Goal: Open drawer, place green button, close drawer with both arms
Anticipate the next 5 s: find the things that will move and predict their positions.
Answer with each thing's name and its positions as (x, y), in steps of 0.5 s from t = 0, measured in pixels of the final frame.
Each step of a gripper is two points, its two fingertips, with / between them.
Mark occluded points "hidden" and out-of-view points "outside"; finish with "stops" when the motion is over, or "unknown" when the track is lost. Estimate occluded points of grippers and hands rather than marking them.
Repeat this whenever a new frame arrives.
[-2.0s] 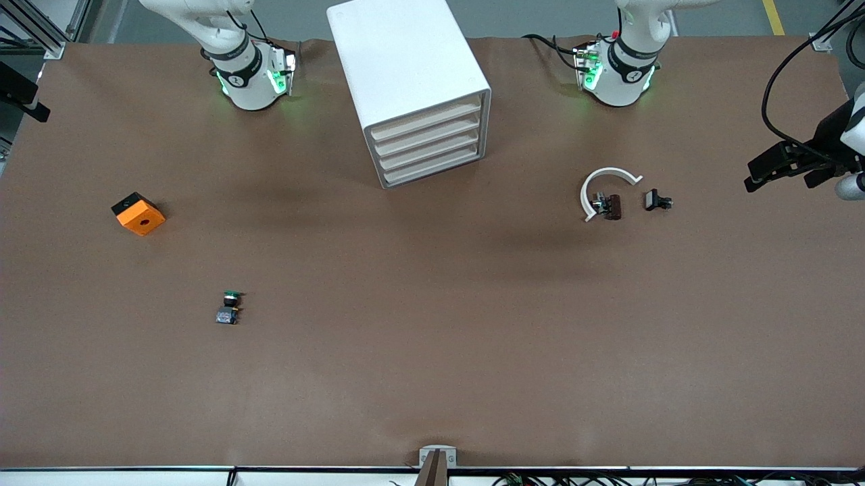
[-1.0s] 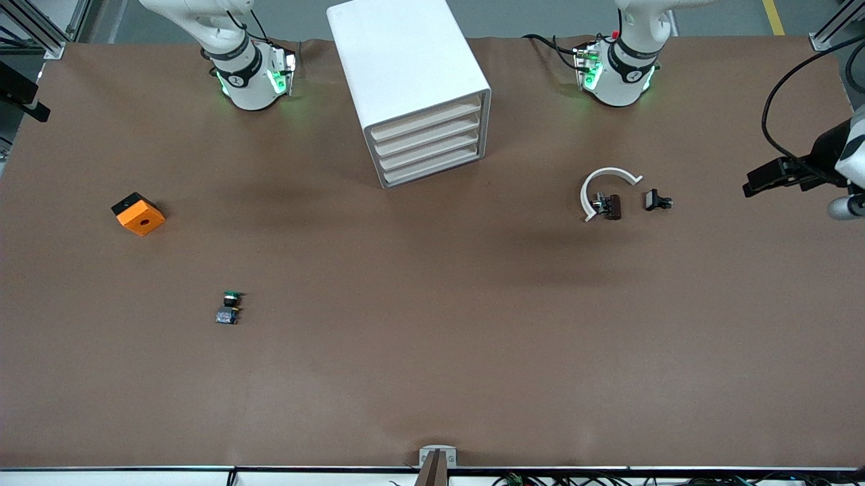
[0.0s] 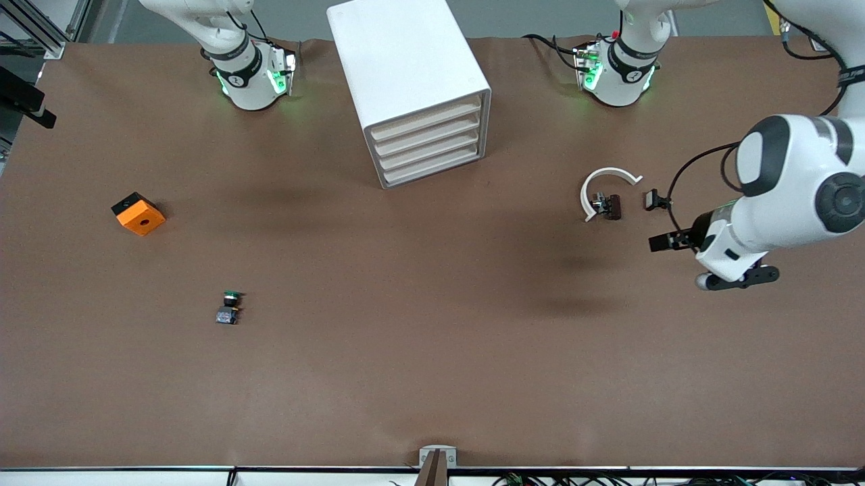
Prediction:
robot's left gripper: (653, 246)/(694, 240) (613, 262)/(649, 246) (568, 286)/(593, 256) (532, 268)/(548, 232) (515, 237)/(525, 204) (500, 214)/(508, 184) (487, 202)/(494, 177) (473, 181)/(476, 167) (464, 170)/(467, 157) (458, 155)/(461, 142) (449, 145)/(452, 132)
robot's right gripper: outside/(52, 123) (4, 137)/(63, 138) (42, 183)/(95, 182) (45, 215)/(97, 212) (70, 253)/(114, 260) (139, 303)/(176, 311) (179, 309)/(215, 312) (209, 314)/(244, 318) stops

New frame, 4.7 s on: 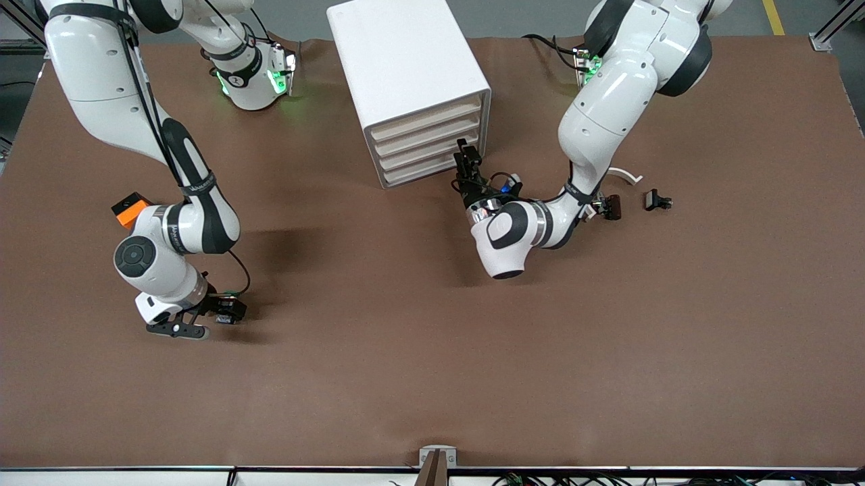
green push button: (228, 308) (228, 308) (228, 308) (227, 309) (224, 310) (256, 300) (289, 290) (333, 272) (389, 241) (431, 210) (453, 192)
white drawer: (414, 115) (414, 115) (414, 115) (414, 115) (414, 115) (422, 134) (431, 152) (438, 169) (443, 180) stops
robot's left gripper: (456, 151)/(459, 139) (447, 145)/(449, 132) (447, 146)/(447, 134) (444, 138)/(444, 130) (443, 134)/(443, 133) (452, 153)/(452, 151) (462, 178)/(462, 175) (472, 198)/(472, 194) (479, 209)/(479, 205) (479, 215)/(480, 203) (485, 232)/(488, 208)
robot's right gripper: (203, 312)/(238, 316) (208, 312)/(242, 316) (215, 313)/(239, 316) (219, 313)/(234, 315) (214, 315)/(229, 318) (217, 306)/(231, 312) (247, 300)/(261, 308) (330, 272)/(342, 282) (382, 240)/(392, 252) (421, 210)/(430, 223) (441, 189)/(449, 201)

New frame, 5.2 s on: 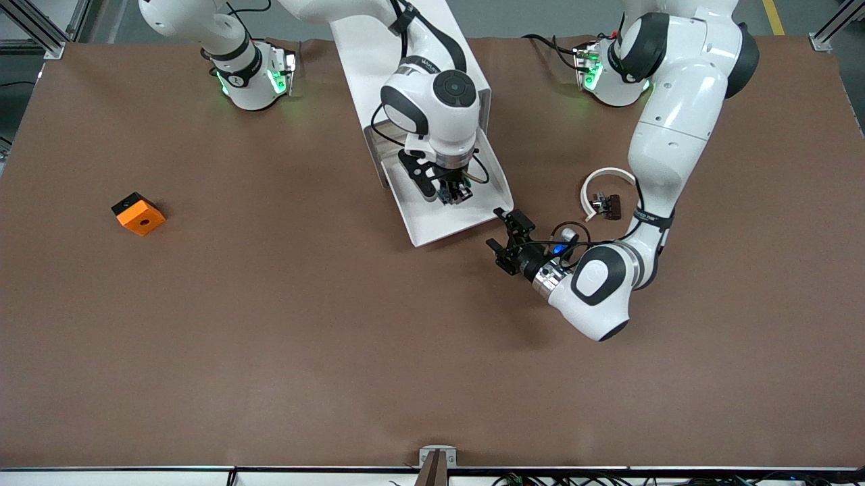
robot's left gripper: (488, 238)/(494, 210) (510, 256)/(524, 223) (518, 274)/(543, 243) (513, 298)/(540, 273) (517, 310)/(544, 288) (524, 308)/(551, 286) (525, 302)/(555, 283) (514, 286)/(545, 269) (493, 269)/(524, 252) (470, 244)/(501, 229) (459, 227)/(490, 212)
robot's right gripper: (444, 189)/(453, 201) (453, 196)/(462, 208) (461, 189)/(470, 200) (460, 192)/(469, 203) (460, 187)/(478, 209) (438, 192)/(467, 217) (350, 216)/(389, 239) (201, 240)/(248, 258) (69, 233)/(123, 243) (8, 210)/(64, 224) (1, 194)/(59, 207)

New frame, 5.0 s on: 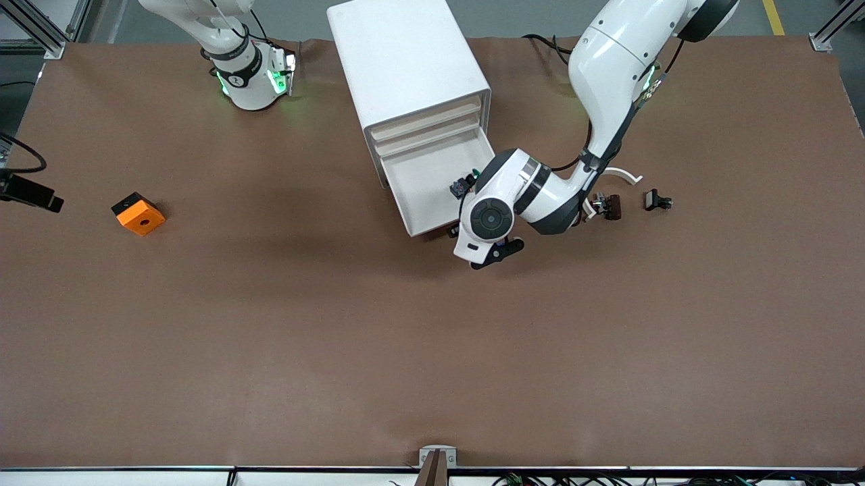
green push button: (465, 184) (457, 167) (451, 154) (445, 142) hidden hidden hidden hidden hidden hidden hidden
white drawer: (439, 173) (431, 155) (425, 141) (419, 127) (417, 123) (415, 119) stops
robot's left gripper: (458, 226)/(490, 211) (451, 210)/(482, 195) (439, 193)/(469, 176) (431, 182)/(459, 164) (426, 175)/(455, 157) (421, 170)/(449, 152) (421, 170)/(449, 152) (451, 220)/(479, 199) (511, 257)/(543, 235) (607, 256)/(645, 239) (699, 201)/(747, 194)
robot's right gripper: outside/(58, 204) outside/(43, 158) outside/(57, 140) (10, 127)/(67, 133) (11, 129)/(68, 134) (8, 131)/(66, 137) (9, 131)/(66, 137) (6, 131)/(63, 137) (15, 127)/(70, 133) stops

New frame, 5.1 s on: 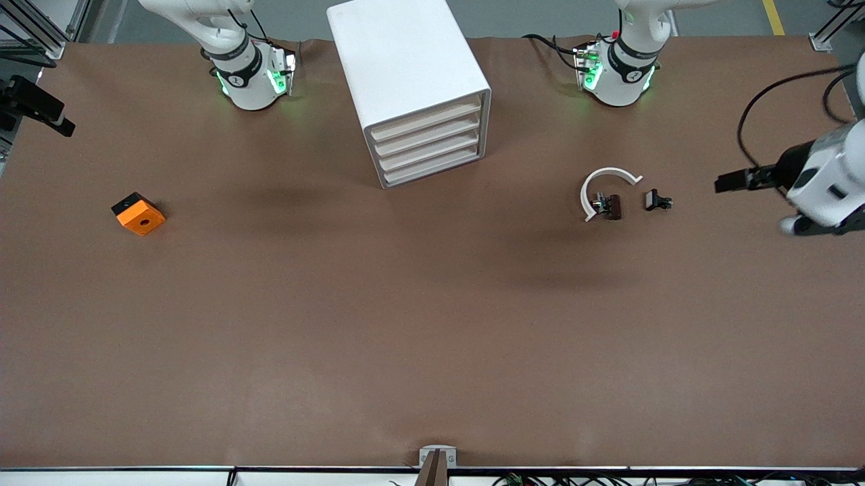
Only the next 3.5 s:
robot's left gripper: (716, 188)/(765, 183) (732, 166)/(780, 164) (754, 175)/(809, 175) (774, 186)/(833, 184) (770, 195)/(826, 188) stops

